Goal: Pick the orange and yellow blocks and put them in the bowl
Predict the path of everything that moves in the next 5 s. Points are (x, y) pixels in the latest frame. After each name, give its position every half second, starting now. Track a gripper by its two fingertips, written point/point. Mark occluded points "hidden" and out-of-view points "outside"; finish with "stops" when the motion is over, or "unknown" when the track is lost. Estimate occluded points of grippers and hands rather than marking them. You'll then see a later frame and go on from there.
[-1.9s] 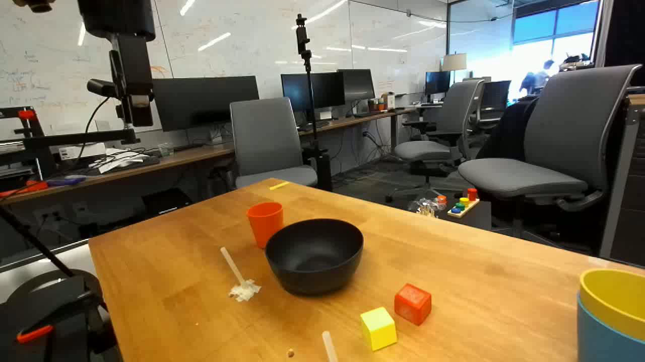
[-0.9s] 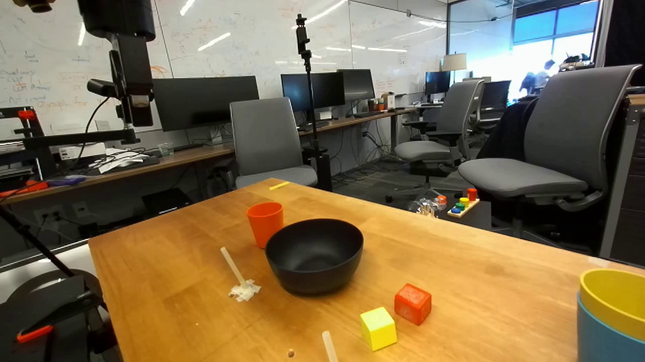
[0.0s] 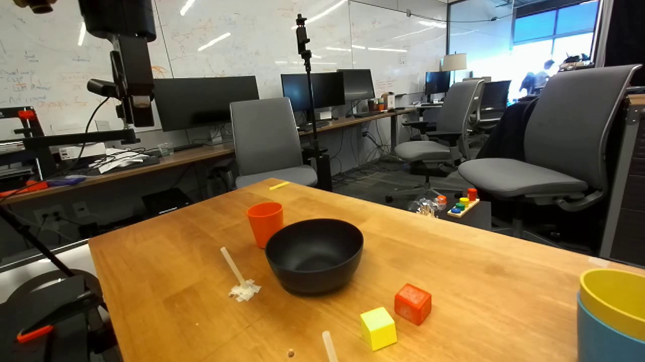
gripper: (146, 126)/(137, 124) (184, 114)/(172, 114) (237, 108)/(222, 108) (288, 118)/(272, 116) (334, 123)/(314, 121) (375, 155)/(351, 147) (403, 195)/(375, 181) (411, 240)/(383, 218) (419, 262)/(389, 237) (457, 273)/(415, 247) (451, 284)/(407, 258)

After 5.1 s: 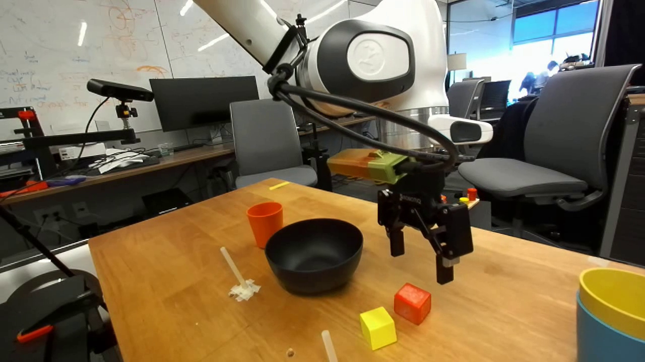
orange block: (412, 304) (412, 304) (412, 304) (412, 304) (412, 304) (412, 304) (412, 303) (411, 302) (414, 290) (417, 264) (410, 227)
gripper: (445, 282)/(400, 257) (444, 290)/(393, 265) (449, 306)/(393, 277) (434, 302)/(381, 275) (431, 306)/(379, 278) (429, 315)/(377, 285) (422, 318)/(387, 298) (417, 317)/(392, 302) (418, 312)/(394, 298) (425, 278)/(400, 268) (419, 236)/(395, 229)

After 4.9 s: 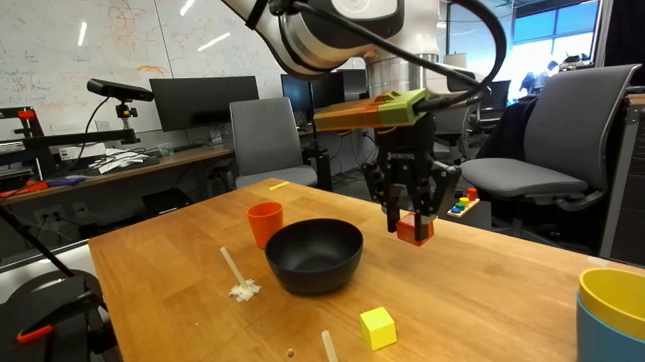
orange block: (415, 229) (374, 214) (334, 223) (312, 249) (307, 269) stops
gripper: (422, 241)/(398, 233) (380, 222)/(359, 217) (338, 228)/(318, 223) (317, 257)/(297, 252) (317, 279)/(295, 274) (331, 274)/(288, 265) (337, 256)/(295, 248) (354, 218)/(312, 210) (395, 228)/(353, 213) (399, 258)/(366, 232) (393, 285)/(365, 254)

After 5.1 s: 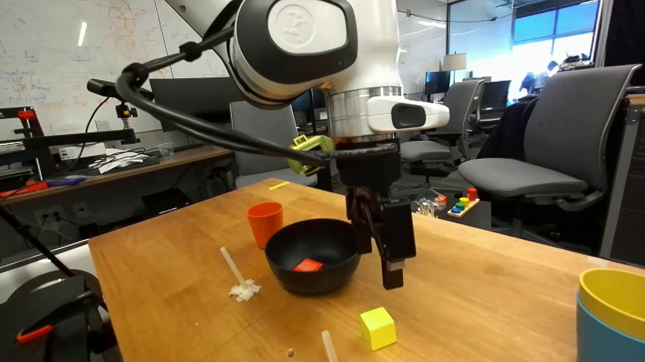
yellow block: (378, 329) (378, 329) (378, 329) (378, 329) (378, 329) (378, 329) (379, 330) (389, 315) (403, 289) (403, 236) (367, 203)
gripper: (394, 286)/(366, 255) (390, 301)/(365, 267) (387, 318)/(362, 281) (383, 337)/(360, 296) (388, 352)/(364, 307) (396, 352)/(370, 307) (394, 352)/(373, 317) (387, 346)/(378, 330) (399, 328)/(390, 314) (418, 236)/(407, 228) (371, 198)/(362, 194)

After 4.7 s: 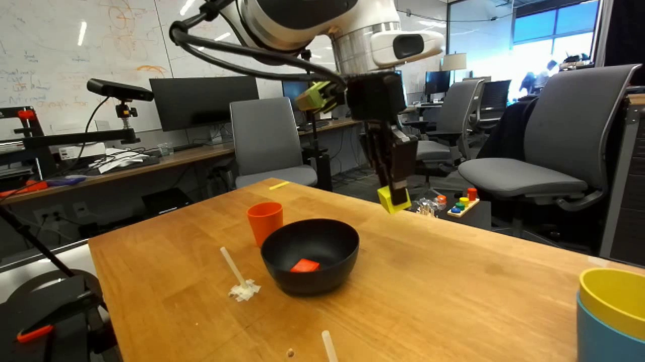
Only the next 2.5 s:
yellow block: (394, 198) (343, 208) (318, 246) (318, 266) (329, 270) (331, 270)
gripper: (401, 204)/(391, 198) (348, 211)/(340, 206) (318, 254)/(310, 249) (318, 270)/(303, 262) (325, 268)/(297, 255) (329, 251)/(301, 240)

